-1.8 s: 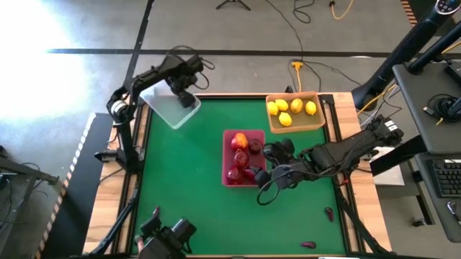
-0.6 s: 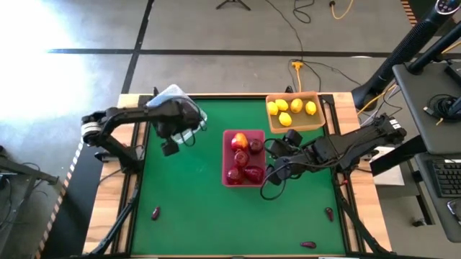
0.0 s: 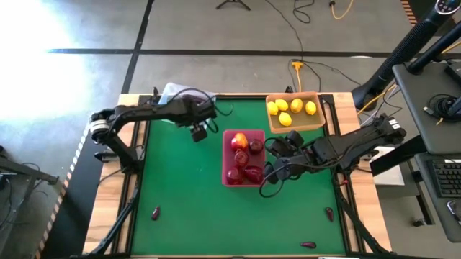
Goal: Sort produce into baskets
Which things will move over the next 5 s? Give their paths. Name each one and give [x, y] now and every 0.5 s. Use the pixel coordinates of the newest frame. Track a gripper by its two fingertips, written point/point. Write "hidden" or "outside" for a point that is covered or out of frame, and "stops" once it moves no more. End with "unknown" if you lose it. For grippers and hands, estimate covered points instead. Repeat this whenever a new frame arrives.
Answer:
light blue plastic basket: [186, 106] [185, 109] [183, 114] stops
large purple eggplant: hidden [195, 112] [195, 120] [192, 119] [189, 112] [188, 106] stops
robot's left gripper: [192, 113]/[197, 124] [168, 102]/[178, 108] [161, 119]/[171, 125] [165, 123]/[175, 128] [168, 169]/[176, 178] [151, 204]/[160, 213] [151, 210]/[159, 219] [158, 210]/[159, 211] [181, 148]/[181, 149] [185, 117]/[186, 117] [190, 120]/[191, 121]
robot's right gripper: [262, 161]/[273, 146] [259, 164]/[270, 150] [259, 168]/[270, 153] [260, 168]/[271, 153] [258, 158]/[268, 142] [244, 159]/[252, 143] [241, 163]/[248, 146] [242, 162]/[249, 146] [254, 173]/[260, 156] [264, 179]/[274, 165] [264, 179]/[276, 167]

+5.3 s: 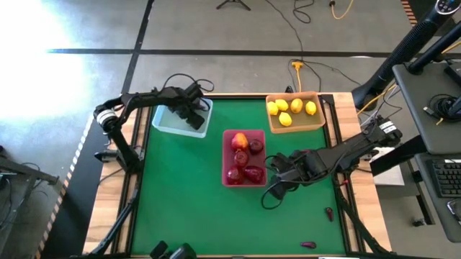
small purple eggplant: [304, 152] hidden hidden hidden hidden hidden hidden hidden hidden hidden [241, 212]
robot's left gripper: [189, 117]/[192, 120] [189, 117]/[195, 122] [187, 126]/[191, 130] [185, 122]/[188, 125] [190, 112]/[192, 114] [192, 132]/[193, 134] [197, 155]/[198, 158] [188, 184]/[188, 186] [182, 191]/[182, 194] [190, 211]/[189, 219] [216, 217]/[215, 228]
robot's right gripper: [271, 182]/[282, 168] [300, 163]/[310, 149] [302, 156]/[312, 146] [306, 158]/[312, 152] [297, 156]/[297, 156] [267, 157]/[267, 156] [255, 207]/[255, 206] [249, 225]/[250, 223] [246, 223]/[247, 221] [240, 223]/[246, 217] [247, 232]/[254, 224]

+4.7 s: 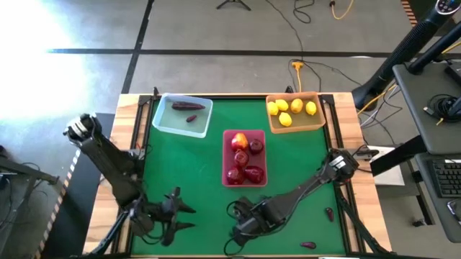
small purple eggplant: hidden [241, 212] [241, 212] [241, 212] hidden hidden [191, 110] hidden hidden [183, 114] [183, 114]
robot's left gripper: [196, 214]/[195, 225] [223, 223]/[223, 231] [232, 218]/[232, 225] [244, 212]/[244, 221] [239, 216]/[239, 217] [210, 174]/[210, 174] [186, 117]/[186, 117] [179, 118]/[180, 119] [180, 111]/[184, 114] [191, 125]/[195, 127] [203, 156]/[202, 161]
robot's right gripper: [241, 226]/[248, 218] [251, 240]/[259, 233] [257, 248]/[265, 241] [255, 246]/[263, 239] [253, 242]/[261, 235] [249, 229]/[256, 222] [240, 231]/[247, 225] [236, 235]/[240, 230] [236, 235]/[240, 231] [238, 230]/[241, 225] [245, 224]/[248, 218]

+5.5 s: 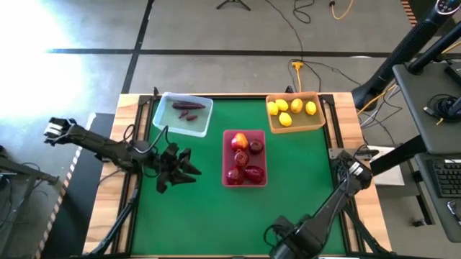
robot's left gripper: [201, 175]/[197, 180] [206, 177]/[202, 183] [206, 183]/[202, 189] [201, 172]/[199, 177] [174, 183]/[173, 186] [169, 213]/[168, 216] [179, 205]/[177, 216] [189, 215]/[188, 226] [202, 217]/[200, 229] [223, 220]/[219, 231] [230, 213]/[227, 224]
robot's right gripper: [288, 248]/[296, 239] [302, 254]/[309, 243] [315, 253]/[316, 240] [313, 251]/[313, 242] [307, 254]/[307, 249] [258, 237]/[259, 233] [231, 224]/[233, 220] [229, 224]/[233, 217] [237, 238]/[245, 226] [247, 251]/[255, 242] [251, 249]/[257, 239]

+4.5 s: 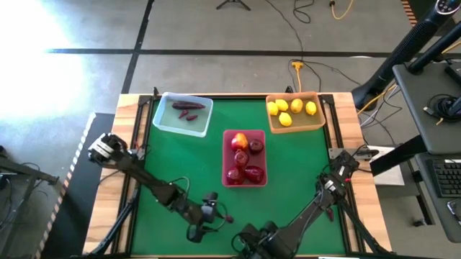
small purple eggplant: [227, 218] [226, 217] [228, 215] [207, 204] [194, 149] hidden hidden hidden [178, 123] hidden hidden
robot's left gripper: [223, 220]/[219, 231] [230, 213]/[227, 224] [230, 217]/[230, 220] [212, 204]/[212, 207] [195, 136]/[196, 138] [183, 111]/[184, 112] [183, 113]/[186, 115] [179, 114]/[183, 117] [188, 106]/[191, 109] [190, 102]/[193, 105] [192, 102]/[194, 105]
robot's right gripper: [247, 251]/[255, 242] [251, 249]/[257, 239] [252, 247]/[258, 238] [251, 246]/[258, 237] [234, 211]/[242, 204] [232, 148]/[239, 139] [248, 134]/[253, 124] [248, 136]/[255, 127] [258, 165]/[266, 158] [295, 185]/[304, 179] [318, 202]/[328, 196]

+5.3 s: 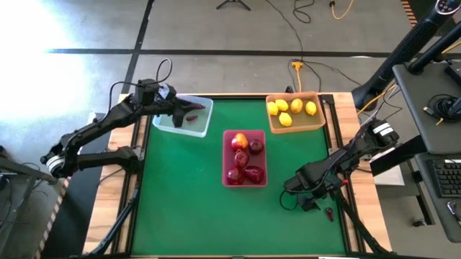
small purple eggplant: [329, 214] [329, 215] [328, 218] hidden hidden hidden hidden hidden [218, 205] stops
robot's left gripper: [192, 104]/[194, 107] [191, 107]/[192, 111] [191, 107]/[192, 110] [189, 132]/[189, 135] [182, 169]/[180, 172] [173, 191]/[171, 195] [173, 192]/[171, 199] [183, 188]/[181, 199] [196, 193]/[194, 206] [216, 199]/[213, 211] [217, 204]/[217, 208]
robot's right gripper: [320, 210]/[332, 202] [323, 222]/[334, 216] [327, 221]/[331, 219] [304, 223]/[306, 221] [268, 210]/[268, 207] [233, 216]/[234, 213] [220, 209]/[220, 206] [217, 211]/[221, 201] [222, 213]/[232, 201] [229, 213]/[241, 203] [235, 205]/[245, 195]

